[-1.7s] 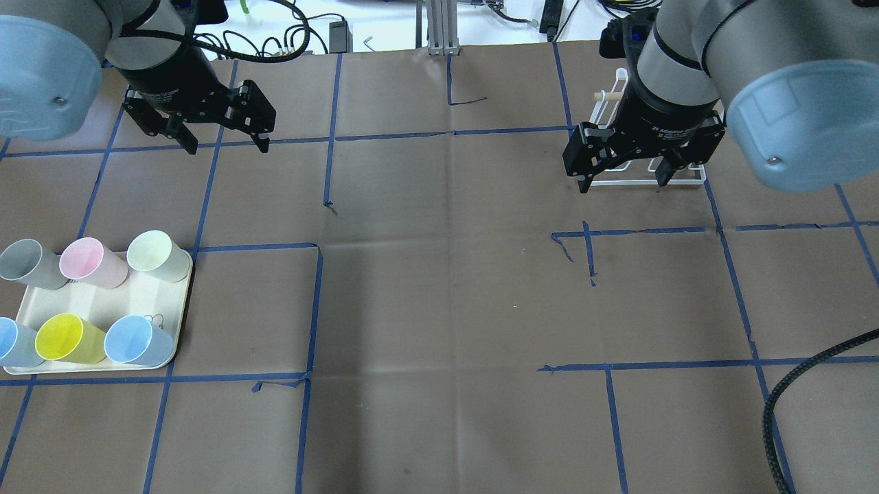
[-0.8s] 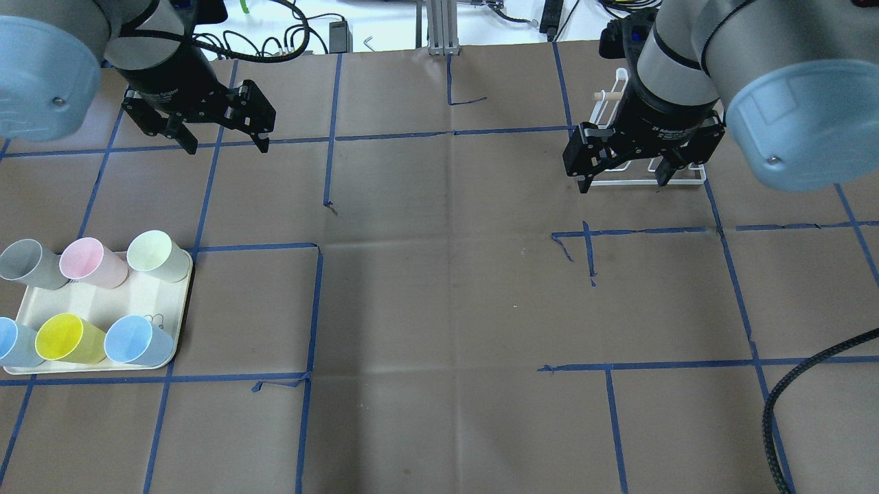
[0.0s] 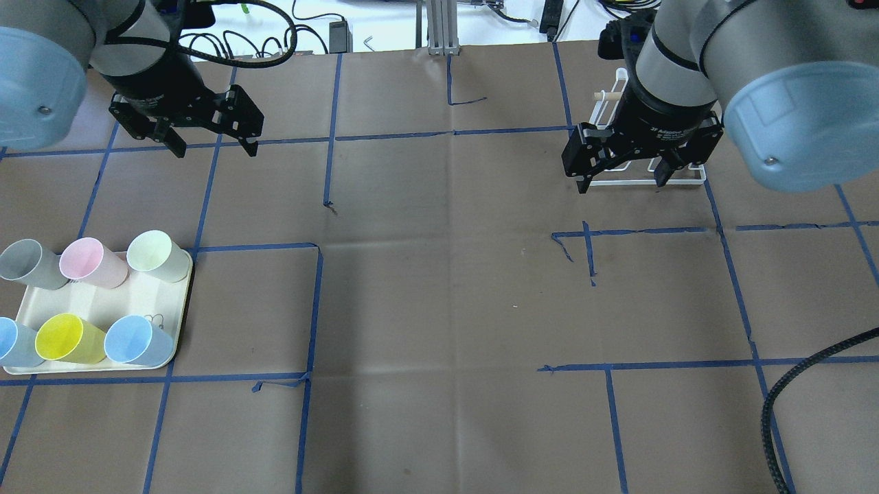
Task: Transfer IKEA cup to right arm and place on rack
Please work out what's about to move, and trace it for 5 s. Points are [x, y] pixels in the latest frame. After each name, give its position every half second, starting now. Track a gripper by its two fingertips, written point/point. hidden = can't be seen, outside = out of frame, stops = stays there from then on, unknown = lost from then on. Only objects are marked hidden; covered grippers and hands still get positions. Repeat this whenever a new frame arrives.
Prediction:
pale white cup: [159, 257] [159, 257] [159, 257] [159, 257] [159, 257] [159, 257] [157, 256] [152, 253] [147, 251] [135, 229] [118, 191]
robot's left gripper: [186, 153]/[252, 151] [92, 161]/[156, 158] [39, 197]/[101, 191] [68, 221]/[126, 213] [113, 232]/[168, 226] [139, 241]/[189, 239] [149, 261]/[198, 259] [147, 259]/[192, 258] [165, 257]/[171, 256] [139, 227]/[141, 227] [100, 181]/[102, 181]
robot's right gripper: [582, 188]/[653, 183] [581, 186]/[652, 181] [565, 163]/[633, 161] [530, 109]/[593, 127] [501, 99]/[558, 125] [475, 75]/[519, 119] [474, 47]/[506, 104] [472, 52]/[496, 110] [459, 63]/[479, 120] [465, 70]/[478, 130] [474, 64]/[486, 123]

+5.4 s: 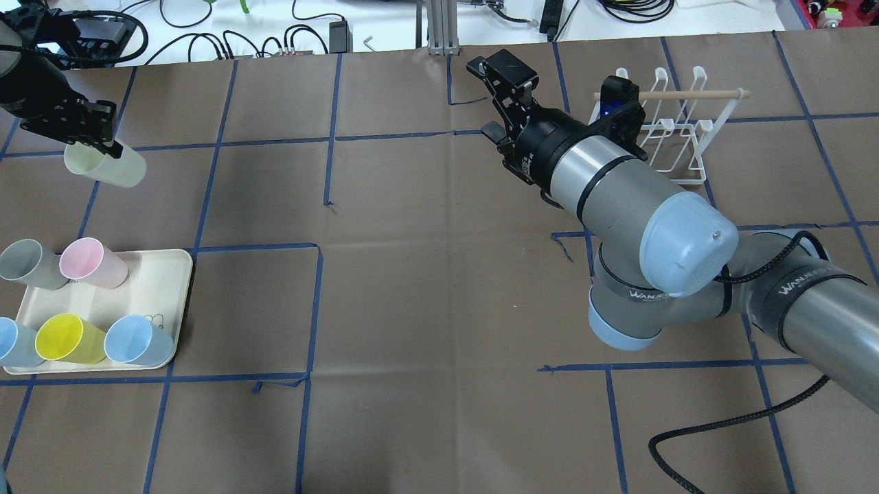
pale white cup: [106, 162] [180, 122] [254, 82] [327, 56] [389, 93] [408, 106] [418, 113] stops
robot's left gripper: [116, 152]/[118, 152] [181, 91]/[182, 90] [266, 43]/[267, 43] [327, 77]/[328, 78] [391, 115]/[392, 116] [409, 129]/[410, 130] [419, 135]/[420, 136] stops
robot's right gripper: [474, 64]/[486, 123] [474, 66]/[486, 125] [472, 83]/[484, 140] [472, 95]/[484, 152] [474, 93]/[486, 150] [483, 85]/[489, 147] [458, 92]/[464, 154] [443, 86]/[450, 148] [436, 83]/[444, 144] [429, 82]/[438, 142] [427, 81]/[436, 141]

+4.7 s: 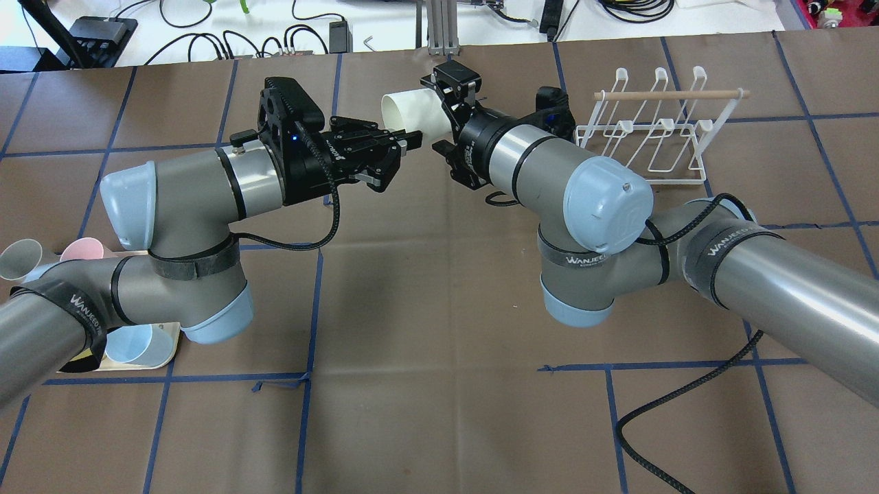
pale white cup: [420, 114] [420, 114] [419, 113] [418, 113] [418, 114] [433, 97] [490, 67] [552, 54] [607, 47] [628, 38] [633, 41]
robot's left gripper: [421, 135]/[422, 136] [421, 135]/[422, 136] [421, 135]/[422, 136] [418, 129]/[424, 135] [395, 119]/[429, 148] [351, 118]/[389, 143] [292, 128]/[338, 140] [231, 131]/[284, 129] [210, 135]/[272, 128] [199, 144]/[267, 137] [153, 165]/[224, 161]
robot's right gripper: [428, 81]/[437, 141] [426, 81]/[435, 139] [425, 85]/[432, 130] [424, 84]/[431, 128] [424, 84]/[431, 128] [433, 73]/[439, 117] [498, 33]/[505, 77] [560, 17]/[582, 50] [603, 16]/[637, 34] [621, 9]/[661, 12] [619, 21]/[660, 19]

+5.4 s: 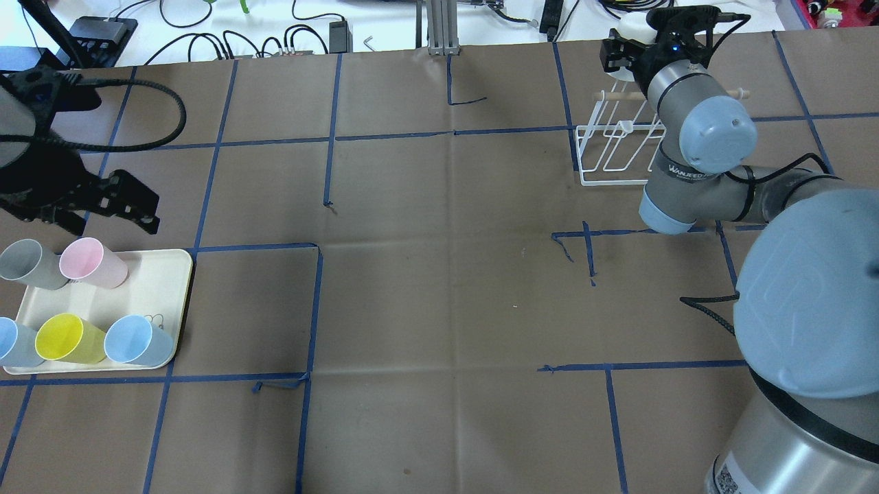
pale white cup: [626, 62] [621, 80] [619, 92] stops
light blue cup: [139, 342] [139, 342] [139, 342] [139, 342] [139, 342] [129, 335] [109, 322] [89, 309] [75, 268] [69, 181] [115, 90]
robot's left gripper: [89, 228]/[157, 225] [45, 305]/[110, 303] [71, 316]/[130, 315] [111, 327]/[164, 326] [127, 342]/[179, 341] [130, 343]/[176, 341] [153, 344]/[160, 343] [125, 324]/[126, 324] [65, 269]/[67, 269] [28, 177]/[30, 177] [118, 84]/[120, 84]
robot's right gripper: [614, 34]/[653, 31] [611, 43]/[649, 41] [606, 47]/[657, 44] [603, 34]/[656, 32] outside outside [551, 15]/[606, 41] [527, 42]/[561, 88] [541, 53]/[542, 115] [550, 68]/[538, 131] [538, 79]/[528, 141]

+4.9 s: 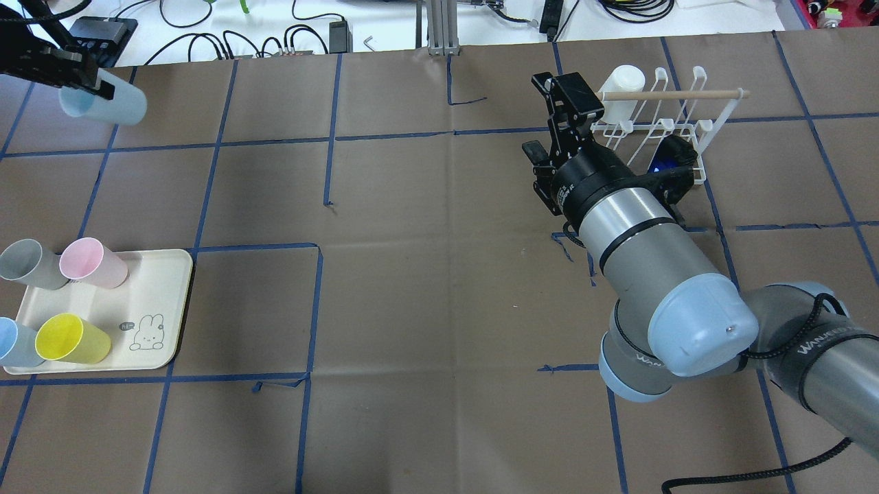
light blue cup: [103, 99] [207, 28] [294, 23] [343, 55] [383, 92] [405, 101] stops
robot's left gripper: [107, 94]/[108, 94] [208, 20]/[210, 20] [295, 31]/[296, 31] [350, 75]/[351, 76] [385, 115]/[386, 116] [408, 124]/[409, 126] stops
robot's right gripper: [539, 78]/[529, 140] [518, 97]/[512, 158] [511, 112]/[509, 172] [512, 111]/[508, 171] [503, 116]/[501, 176] [469, 119]/[474, 179] [457, 104]/[466, 163] [444, 88]/[450, 149] [436, 74]/[442, 136] [425, 74]/[432, 134] [412, 70]/[421, 130]

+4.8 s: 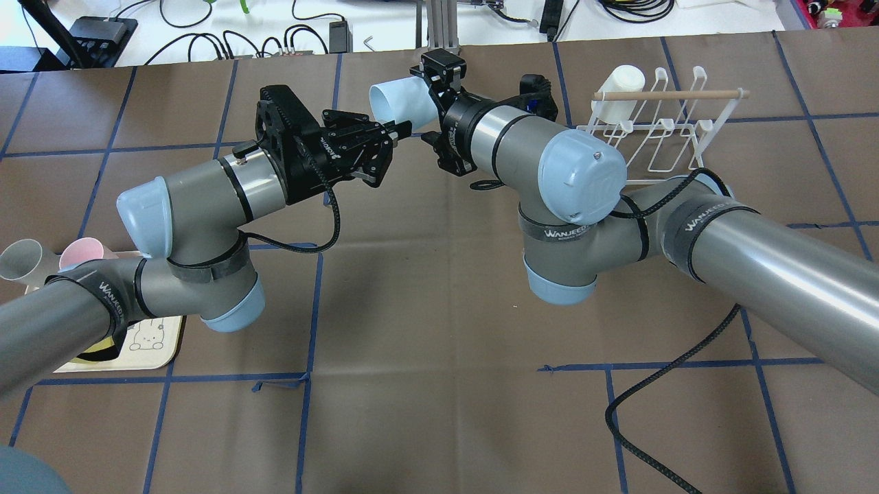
light blue cup: [408, 103] [408, 103] [406, 105] [405, 106] [405, 107] [408, 104] [430, 90] [489, 63] [573, 44] [657, 33] [723, 28]
robot's left gripper: [410, 124]/[411, 125] [410, 124]/[411, 125] [410, 124]/[411, 125] [409, 121]/[411, 123] [396, 110]/[419, 133] [371, 100]/[408, 135] [285, 83]/[326, 107] [228, 77]/[274, 83] [209, 69]/[262, 66] [195, 119]/[256, 107] [178, 157]/[245, 144]
robot's right gripper: [417, 72]/[426, 132] [409, 69]/[419, 129] [408, 73]/[416, 128] [406, 79]/[413, 123] [405, 79]/[413, 122] [406, 77]/[414, 120] [431, 58]/[437, 102] [491, 32]/[505, 70] [570, 11]/[597, 38] outside/[704, 9] outside/[773, 2]

